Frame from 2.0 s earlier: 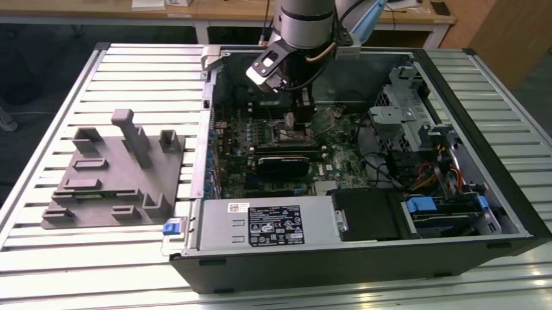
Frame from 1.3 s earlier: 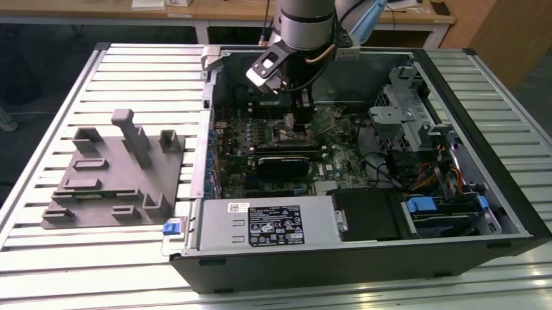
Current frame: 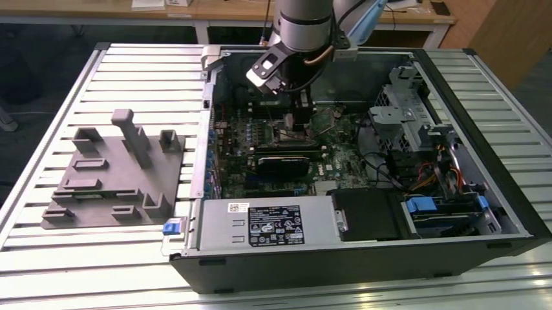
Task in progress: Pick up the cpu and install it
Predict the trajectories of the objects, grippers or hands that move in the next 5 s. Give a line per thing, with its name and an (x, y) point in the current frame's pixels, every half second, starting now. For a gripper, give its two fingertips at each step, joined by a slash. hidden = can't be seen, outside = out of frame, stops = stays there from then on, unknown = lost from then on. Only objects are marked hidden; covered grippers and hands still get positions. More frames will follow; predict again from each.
gripper: (297, 133)/(294, 118) (298, 135)/(295, 120) (296, 137)/(294, 122) (294, 139)/(292, 124) (294, 139)/(292, 124) (293, 139)/(291, 125) stops

